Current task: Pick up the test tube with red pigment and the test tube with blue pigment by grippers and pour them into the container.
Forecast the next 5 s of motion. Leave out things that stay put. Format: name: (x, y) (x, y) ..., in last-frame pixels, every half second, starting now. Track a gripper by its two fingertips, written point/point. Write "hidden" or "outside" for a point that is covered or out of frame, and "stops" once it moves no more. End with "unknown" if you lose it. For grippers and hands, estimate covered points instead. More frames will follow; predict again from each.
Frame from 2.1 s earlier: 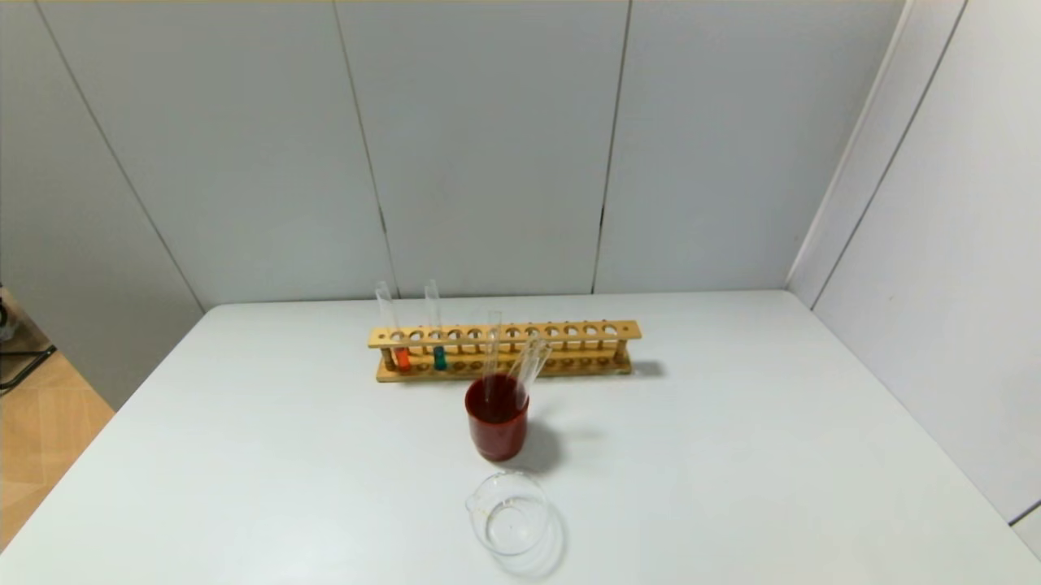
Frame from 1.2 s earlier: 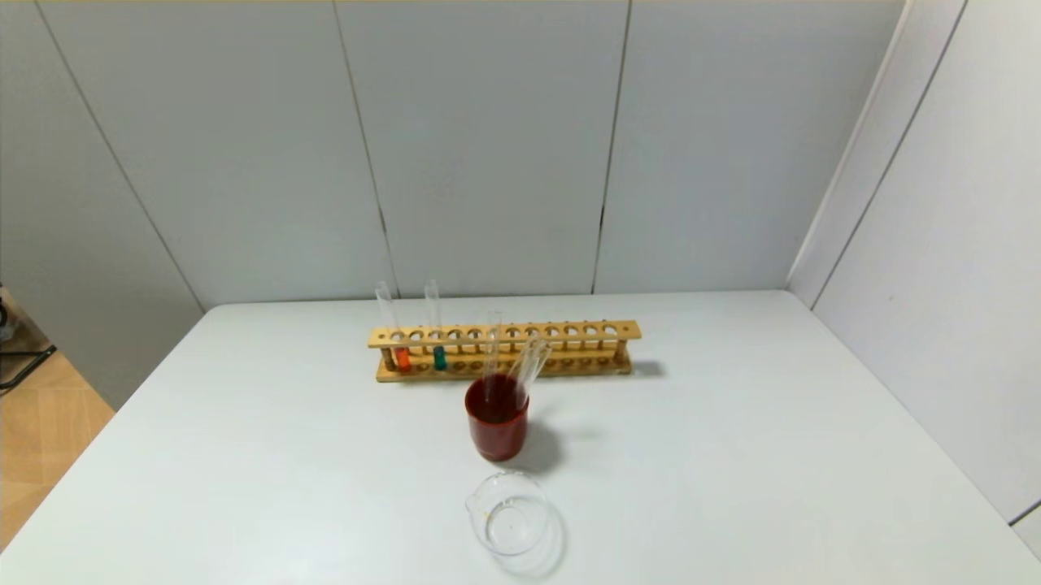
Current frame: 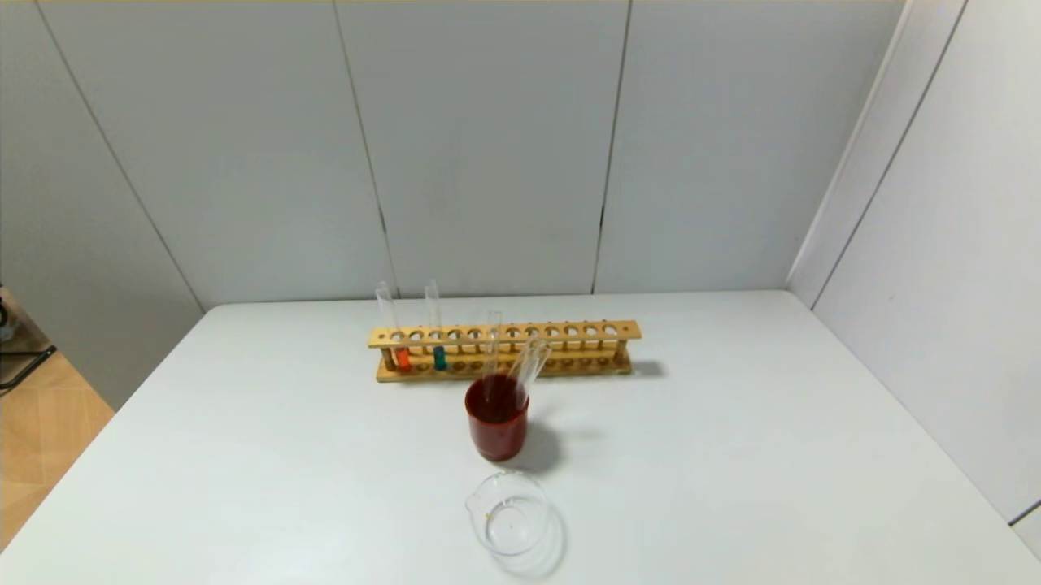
robot's left gripper: outside outside/(28, 380) (125, 256)/(219, 258) (242, 246)/(308, 256) (276, 274)/(332, 283) (307, 291)/(353, 306) (328, 296)/(363, 321) (349, 316)/(382, 343) (357, 324)/(389, 350) (366, 316)/(398, 343) (371, 309)/(404, 335)

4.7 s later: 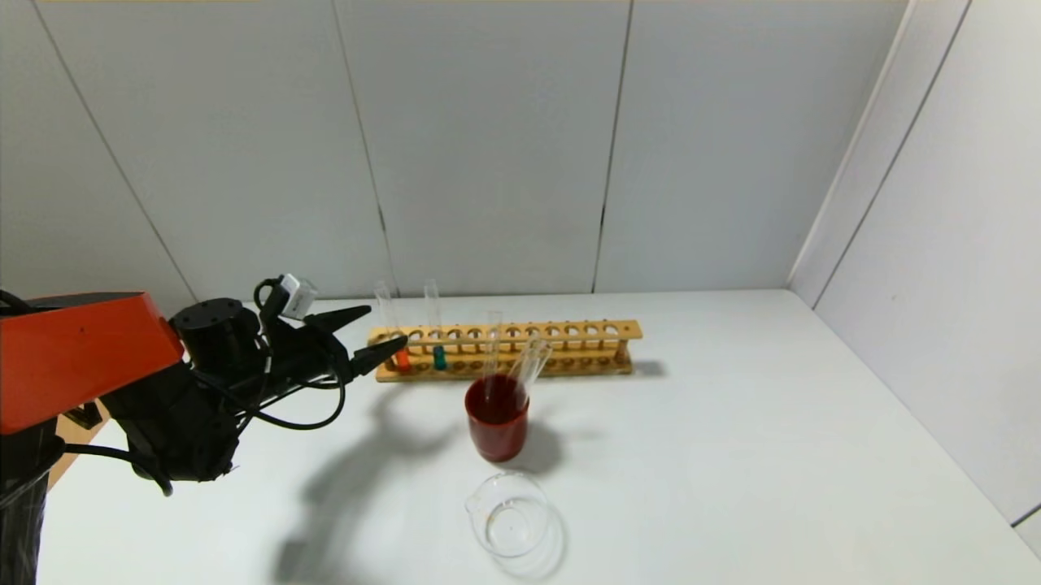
test tube with red liquid: (394, 328) (394, 328) (394, 328) (394, 328) (394, 328) (395, 327) (395, 325) (389, 305) (368, 270) (311, 253) (247, 305)
robot's left gripper: (370, 315)/(402, 342) (375, 307)/(408, 334) (379, 304)/(411, 329) (384, 298)/(417, 321) (387, 299)/(416, 319) (411, 307)/(417, 312) (415, 307)/(420, 311) (409, 288)/(415, 292) (389, 251)/(396, 255) (326, 228)/(335, 232) (257, 262)/(269, 268)

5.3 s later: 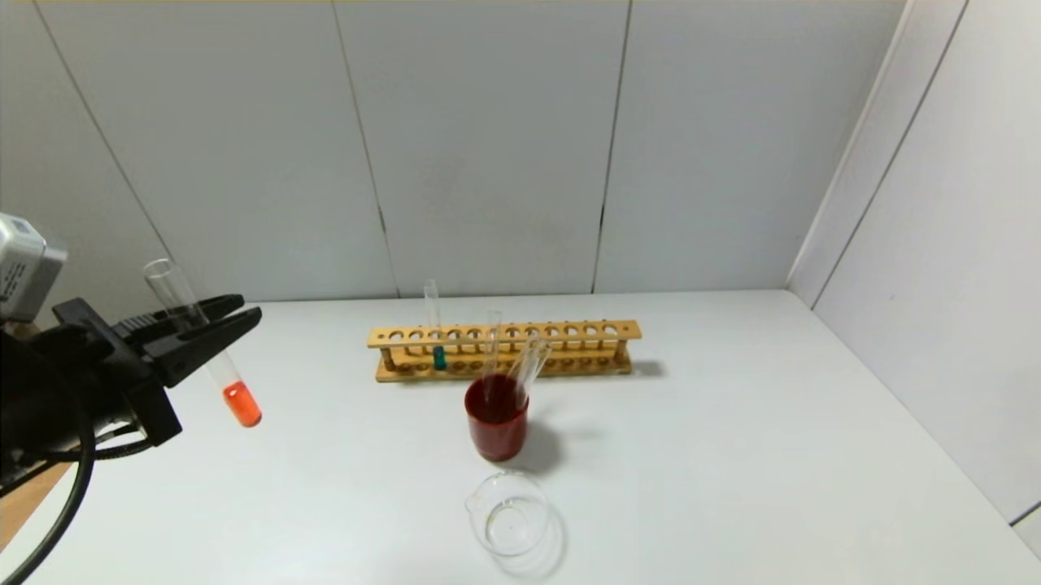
test tube with red liquid: (203, 343) (228, 430) (298, 455) hidden hidden hidden hidden hidden hidden hidden hidden
robot's left gripper: (239, 314)/(251, 323) (269, 396)/(279, 409) (336, 424)/(347, 438) (387, 440)/(396, 454) (413, 453)/(422, 468) (430, 438)/(438, 452) (436, 443)/(444, 458) (415, 462)/(421, 478) (419, 440)/(425, 456) (424, 449)/(427, 465) (434, 451)/(436, 468)

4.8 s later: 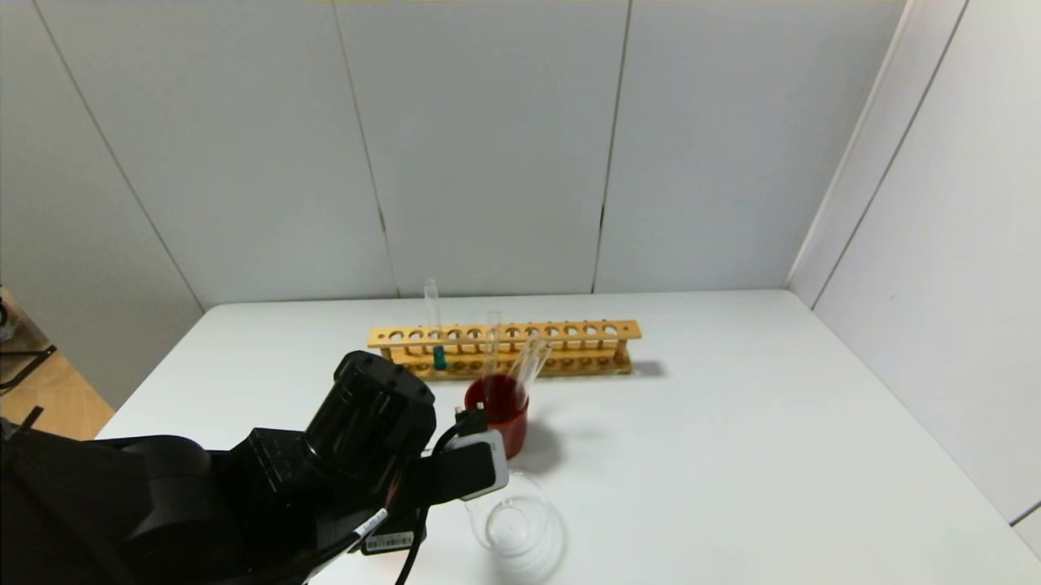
robot's left gripper: (426, 450)/(428, 466) (440, 458)/(441, 475) (433, 469)/(434, 486) (428, 474)/(428, 491) (433, 468)/(433, 485) (433, 465)/(431, 482) (435, 467)/(433, 483) (429, 466)/(427, 483) (434, 466)/(432, 482) (435, 467)/(433, 483) (448, 464)/(444, 480)

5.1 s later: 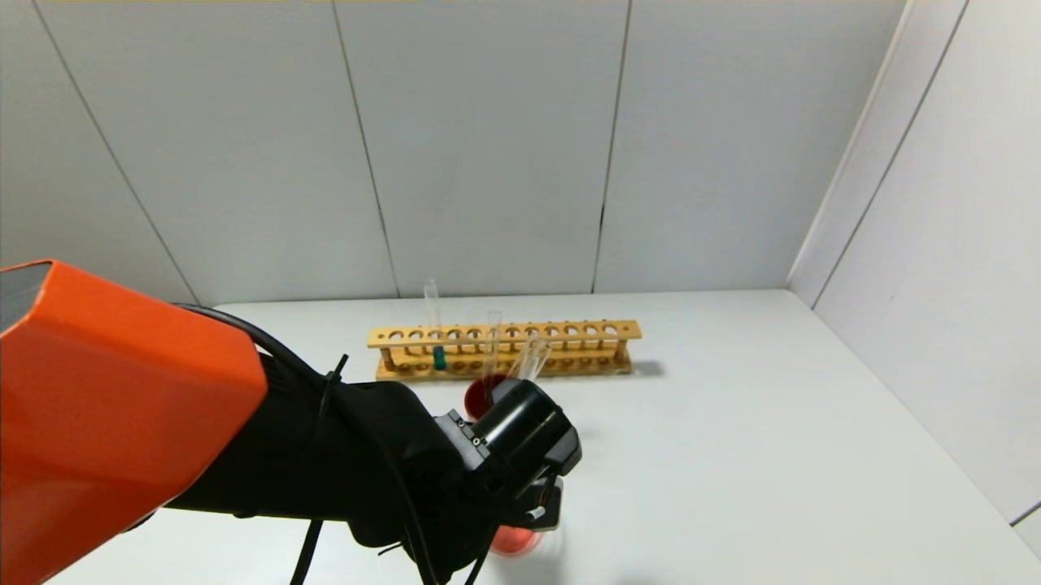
robot's left gripper: (449, 464)/(446, 480) (442, 470)/(439, 486) (456, 465)/(452, 481) (453, 471)/(448, 487) (452, 469)/(448, 485) (456, 472)/(451, 487) (456, 473)/(451, 489) (457, 468)/(453, 483) (484, 460)/(483, 476) (493, 446)/(500, 461) (508, 393)/(521, 403)

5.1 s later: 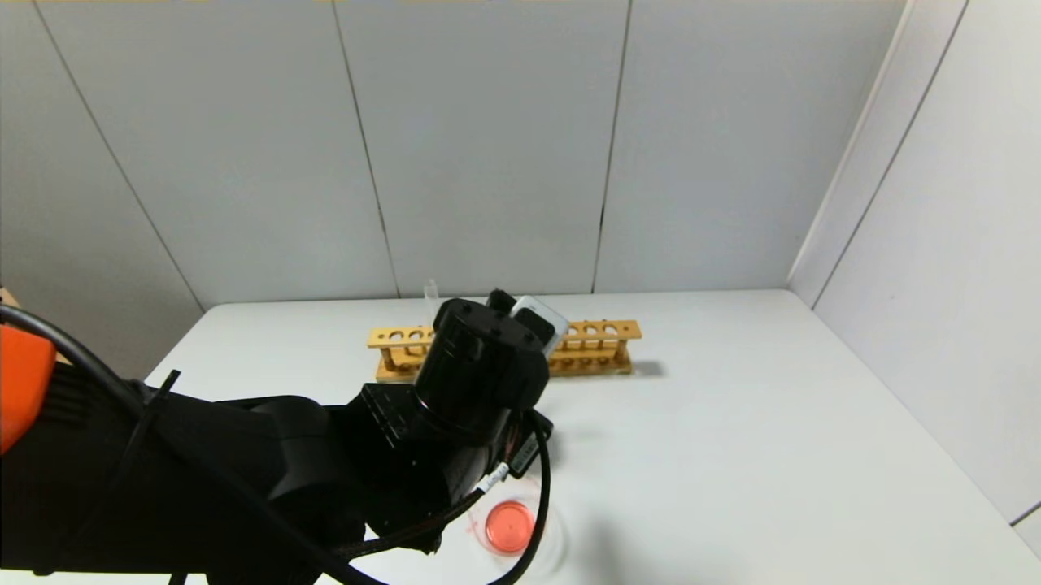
test tube with red liquid: hidden (479, 357) (490, 339) (491, 359) (494, 375) (496, 385) stops
robot's left gripper: (507, 382)/(519, 392) (490, 325)/(505, 330) (499, 311)/(512, 315) (501, 329)/(513, 332) (495, 345)/(507, 347) (487, 346)/(514, 352) (463, 329)/(530, 345) (405, 306)/(485, 324) (331, 322)/(423, 336) (274, 352)/(374, 362) (315, 340)/(406, 348)

